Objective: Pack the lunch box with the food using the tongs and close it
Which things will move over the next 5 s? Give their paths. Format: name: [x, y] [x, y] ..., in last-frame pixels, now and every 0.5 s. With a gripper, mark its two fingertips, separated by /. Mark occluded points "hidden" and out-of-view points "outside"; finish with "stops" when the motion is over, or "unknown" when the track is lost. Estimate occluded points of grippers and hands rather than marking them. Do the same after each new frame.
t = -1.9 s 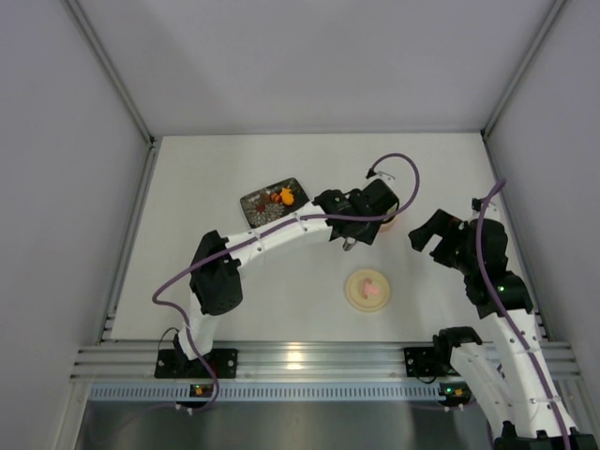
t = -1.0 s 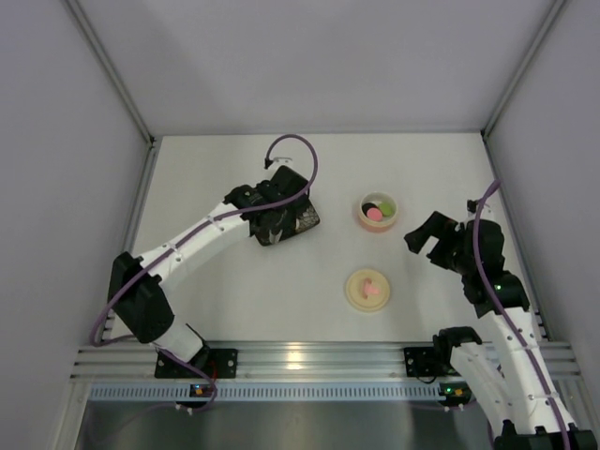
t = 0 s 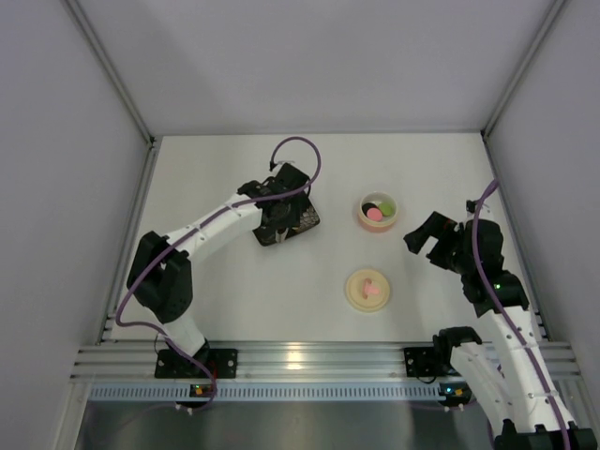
metal tongs: [284, 214] [291, 210] [298, 207] [340, 212] [359, 216] [361, 217] [360, 216] [354, 209] [349, 206] [330, 210] [292, 228]
robot's left gripper: [276, 222]/[292, 222] [277, 221]/[287, 221] [295, 216]/[305, 217] [344, 212]/[355, 215] [351, 220]/[362, 223] [351, 223]/[363, 226] [348, 220]/[364, 225] [340, 214]/[356, 219] [340, 215]/[355, 220] [324, 201]/[341, 204] [280, 239]/[298, 241]

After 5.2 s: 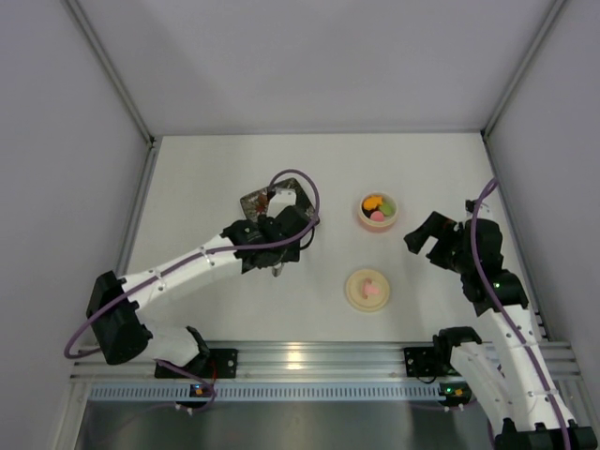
metal tongs: [282, 241] [284, 247] [283, 245] [278, 239] [280, 234] [282, 231] [282, 229] [294, 218] [348, 209] [368, 218] [364, 217]
robot's left gripper: [273, 248]/[291, 249] [277, 256]/[294, 258] [279, 253]/[294, 253] [275, 247]/[290, 247] [278, 244]/[293, 244] [279, 241]/[293, 242] [281, 240]/[291, 240] [288, 223]/[298, 223] [350, 218]/[360, 220] [363, 225]/[373, 227] [363, 223]/[376, 226]

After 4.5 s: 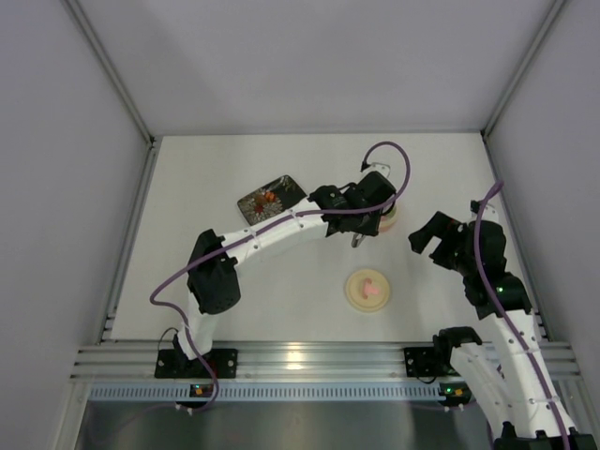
metal tongs: [368, 218] [363, 217] [339, 213] [252, 204] [254, 208] [256, 211] [256, 219] [256, 220] [259, 221] [265, 215] [300, 214]
robot's left gripper: [363, 225]/[373, 227] [363, 223]/[376, 226] [337, 219]/[351, 221] [247, 214]/[261, 211] [250, 219]/[263, 216] [252, 221]/[265, 217] [250, 228]/[263, 225] [251, 228]/[263, 225] [255, 232]/[267, 229] [259, 225]/[267, 223] [303, 215]/[312, 215]

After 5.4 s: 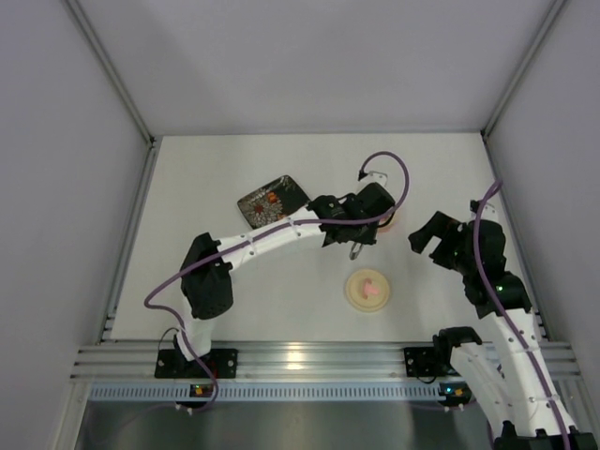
metal tongs: [367, 228] [370, 229] [369, 229] [368, 228] [362, 220] [292, 215] [269, 216] [271, 213] [274, 213] [294, 210] [351, 208]
robot's left gripper: [360, 231]/[369, 234] [365, 233]/[374, 235] [361, 234]/[370, 237] [360, 234]/[372, 238] [358, 226]/[371, 230] [290, 218]/[305, 218] [263, 226]/[277, 224] [263, 225]/[277, 223] [265, 224]/[277, 222] [273, 217]/[282, 216] [350, 213]/[360, 215]

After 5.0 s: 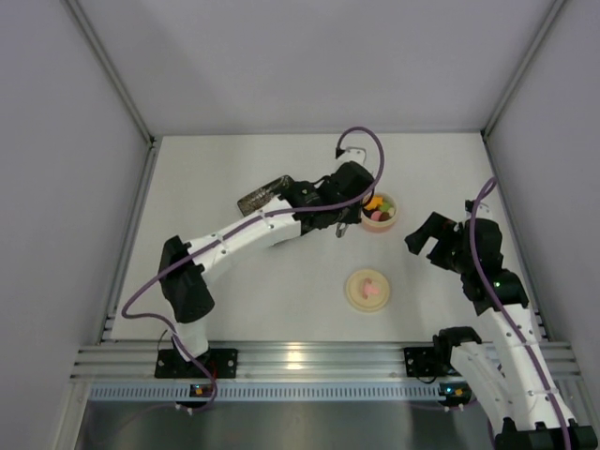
metal tongs: [350, 207] [368, 218] [372, 218] [372, 218] [370, 217] [311, 221] [282, 241] [278, 237] [279, 237] [278, 235] [284, 226]
robot's left gripper: [345, 209]/[355, 210] [363, 222]/[372, 225] [367, 224]/[375, 226] [364, 222]/[376, 226] [363, 220]/[375, 224] [309, 215]/[326, 217] [268, 249]/[286, 251] [266, 247]/[284, 248] [270, 247]/[287, 247] [271, 245]/[286, 246] [278, 237]/[290, 237]

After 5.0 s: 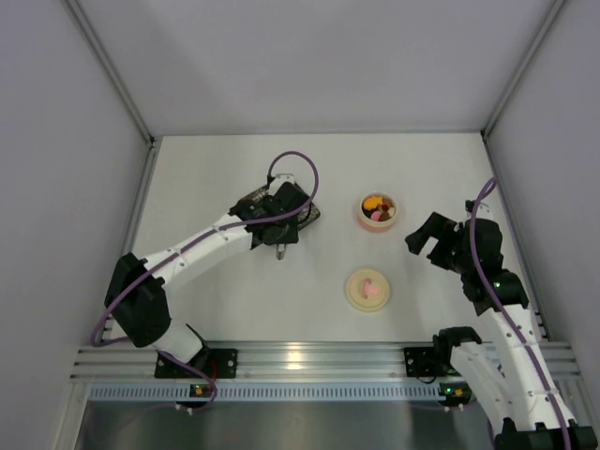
metal tongs: [284, 226] [303, 217] [351, 226] [363, 227] [365, 227] [365, 226] [318, 217] [209, 212] [206, 231] [212, 240] [222, 246]
robot's left gripper: [279, 235]/[290, 235] [298, 223]/[310, 224] [346, 231]/[358, 234] [354, 230]/[366, 234] [352, 232]/[366, 236] [352, 230]/[367, 235] [318, 210]/[334, 212] [202, 231]/[216, 221] [206, 251]/[219, 239] [209, 253]/[224, 237] [210, 253]/[227, 237]
robot's right gripper: [408, 238]/[437, 250] [408, 237]/[437, 250] [408, 237]/[437, 250] [408, 238]/[437, 250] [408, 238]/[438, 250] [408, 238]/[438, 250] [408, 238]/[438, 250] [406, 238]/[436, 250] [406, 239]/[435, 251] [405, 239]/[435, 251] [399, 247]/[426, 256]

